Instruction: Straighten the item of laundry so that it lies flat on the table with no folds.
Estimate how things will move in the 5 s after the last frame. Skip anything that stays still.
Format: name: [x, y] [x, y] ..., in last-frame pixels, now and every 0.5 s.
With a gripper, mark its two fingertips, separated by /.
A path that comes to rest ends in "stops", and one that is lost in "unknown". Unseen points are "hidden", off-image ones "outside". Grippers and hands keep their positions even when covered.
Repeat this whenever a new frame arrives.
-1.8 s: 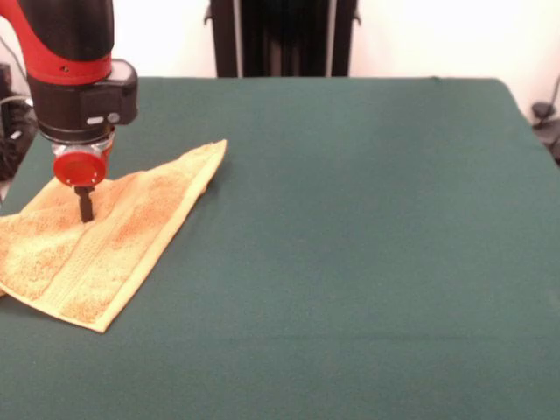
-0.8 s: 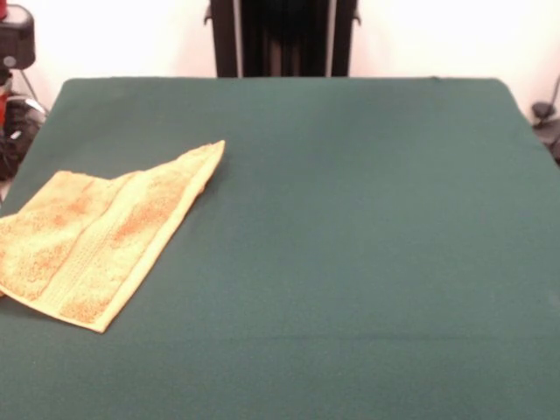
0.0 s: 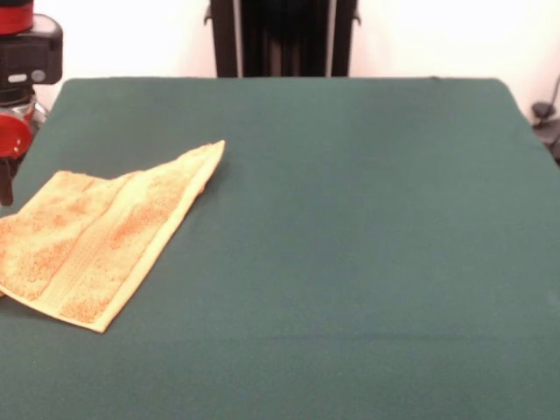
gripper: [2, 202]/[0, 181] [17, 211]/[17, 189] [86, 221]/[82, 198] [116, 226]/[113, 202] [103, 214]/[104, 190] [114, 208]/[117, 184] [134, 239]/[139, 215] [182, 233]/[188, 209] [186, 217]/[194, 193] [105, 181]/[114, 159] [109, 181]/[113, 159]

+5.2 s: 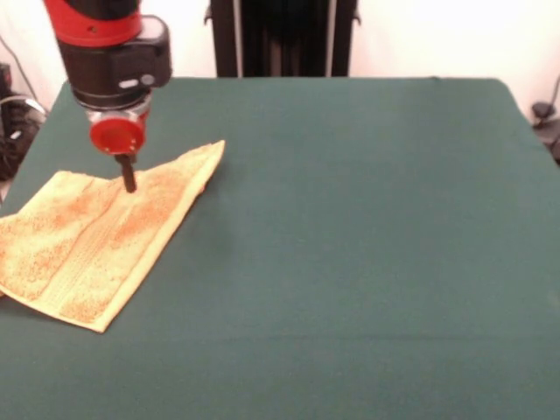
gripper: [129, 188]/[131, 166] [194, 203]/[194, 180] [214, 185]/[218, 163] [199, 172]/[205, 150] [185, 187]/[191, 166] [190, 200]/[196, 179] [191, 199]/[193, 189] [192, 197]/[192, 196] [195, 201]/[195, 200] [197, 206]/[197, 205] [196, 207]/[197, 207]

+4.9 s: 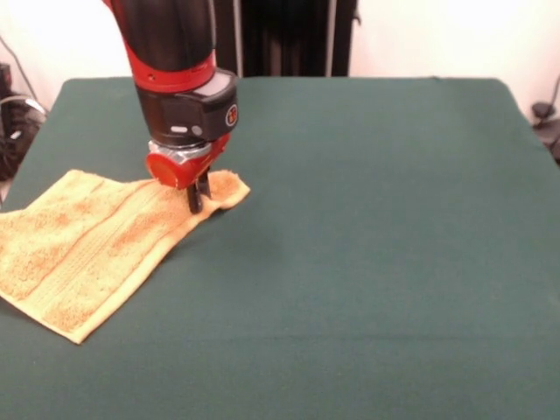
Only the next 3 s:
orange towel: [92, 242] [91, 243] [89, 245] [87, 246] [80, 253] [92, 258] [127, 262]
gripper: [196, 207]/[197, 206] [196, 209]/[196, 208] [193, 214]/[194, 214] [192, 215]/[193, 214] [186, 230]/[187, 229] [200, 236]/[201, 236] [246, 243]/[247, 242]

